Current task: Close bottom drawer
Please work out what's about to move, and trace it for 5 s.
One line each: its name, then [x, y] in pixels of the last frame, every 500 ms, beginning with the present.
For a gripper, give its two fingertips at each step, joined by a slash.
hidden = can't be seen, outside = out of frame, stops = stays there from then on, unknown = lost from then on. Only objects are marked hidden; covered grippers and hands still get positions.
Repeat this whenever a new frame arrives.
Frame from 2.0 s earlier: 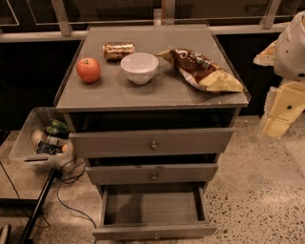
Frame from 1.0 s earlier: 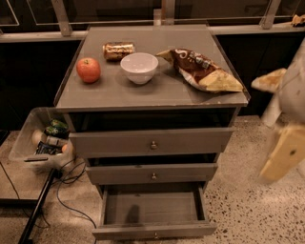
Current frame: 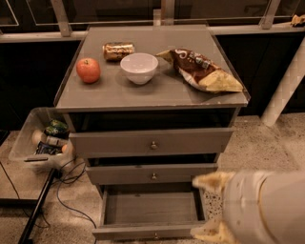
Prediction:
robot gripper: [194, 182]/[192, 233] [190, 206]/[189, 235] [186, 231]/[187, 238] [184, 232]/[185, 239] [190, 231]/[191, 237] [194, 227]/[195, 233] [197, 225]/[197, 230] [196, 222]/[196, 227] [193, 215]/[193, 219] [194, 215]/[195, 219] [197, 219]/[197, 224]

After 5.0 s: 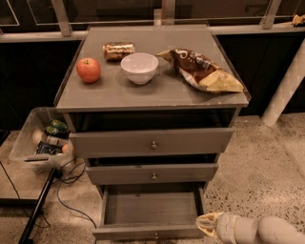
robot gripper: [197, 219]/[197, 224] [194, 222]/[195, 226] [192, 224]/[192, 228] [185, 227]/[186, 231] [182, 230]/[182, 234] [179, 234]/[180, 237] [177, 237]/[178, 240] [178, 237]/[178, 240] [177, 237]/[178, 240] [177, 237]/[178, 241] [178, 231]/[179, 242]

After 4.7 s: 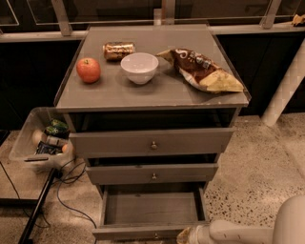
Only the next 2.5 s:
grey wooden drawer: [154, 213] [153, 209] [153, 204] [154, 198] [153, 193] [153, 191]
robot gripper: [177, 237]/[178, 241] [178, 229]/[179, 242] [176, 221]/[176, 239] [173, 214]/[172, 225] [171, 212]/[171, 216] [172, 206]/[172, 228]

